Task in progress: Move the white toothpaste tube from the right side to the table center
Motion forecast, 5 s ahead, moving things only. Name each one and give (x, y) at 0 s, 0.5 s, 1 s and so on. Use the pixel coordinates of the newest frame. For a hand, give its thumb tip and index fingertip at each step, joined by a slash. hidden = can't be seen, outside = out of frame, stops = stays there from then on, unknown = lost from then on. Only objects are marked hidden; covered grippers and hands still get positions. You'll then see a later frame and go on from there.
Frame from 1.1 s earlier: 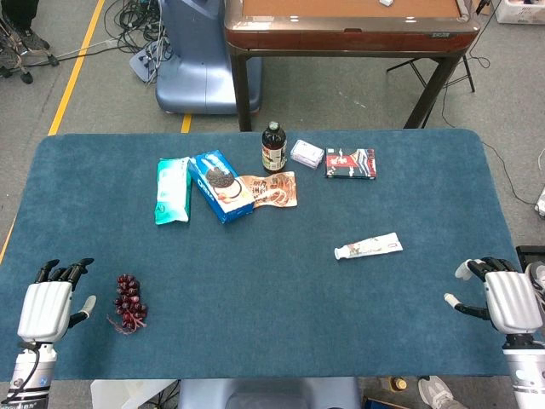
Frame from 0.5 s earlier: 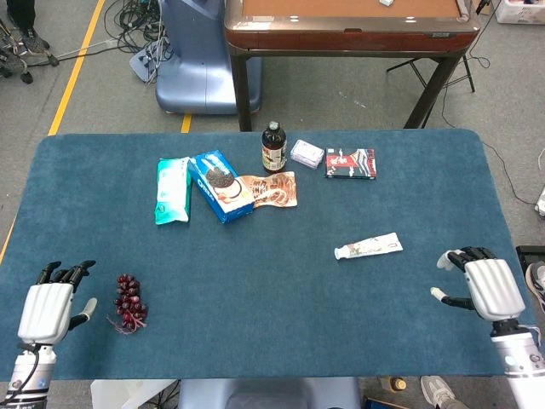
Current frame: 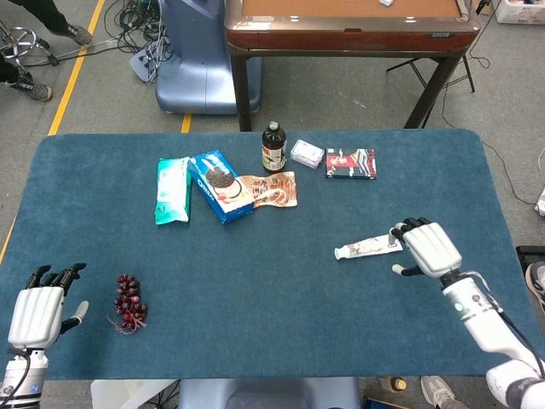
white toothpaste tube: (370, 246) (370, 246) (370, 246) (369, 246) (366, 247) (353, 249) (324, 249) (297, 251) (278, 255) (271, 258) (269, 259)
left robot hand: (86, 302)/(85, 265) (79, 305)/(77, 268) (77, 306)/(76, 269) (78, 306)/(75, 269) (82, 304)/(81, 266) (96, 297)/(101, 260) (139, 289)/(156, 252) (175, 294)/(201, 261) (201, 304)/(233, 274) (206, 306)/(237, 276) (205, 309)/(237, 279)
right robot hand: (394, 268)/(391, 242) (364, 258)/(356, 233) (358, 259)/(351, 237) (358, 257)/(353, 239) (355, 254)/(350, 239) (342, 254)/(336, 239) (317, 260)/(305, 245) (289, 262)/(275, 250) (269, 267)/(256, 255) (261, 272)/(249, 260) (259, 273)/(247, 261)

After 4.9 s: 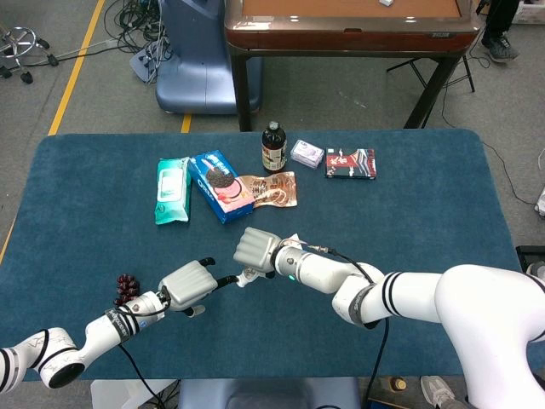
white toothpaste tube: (269, 259) (267, 259) (267, 259) (263, 258) (263, 258) (267, 260) (282, 258) (278, 257) (275, 258) (272, 265) (272, 265)
left robot hand: (204, 308)/(237, 279) (205, 309)/(238, 279) (208, 309)/(240, 279) (206, 312)/(236, 285) (207, 311)/(237, 285) (203, 309)/(235, 280) (184, 300)/(215, 268) (169, 291)/(198, 257) (163, 289)/(190, 253) (163, 284)/(190, 248) (133, 264)/(147, 223)
right robot hand: (260, 273)/(248, 261) (258, 273)/(246, 261) (258, 273)/(244, 260) (255, 271)/(240, 258) (254, 271)/(238, 257) (259, 270)/(245, 255) (274, 263)/(264, 250) (271, 263)/(261, 251) (269, 265)/(259, 251) (286, 260)/(254, 223) (358, 242)/(341, 189)

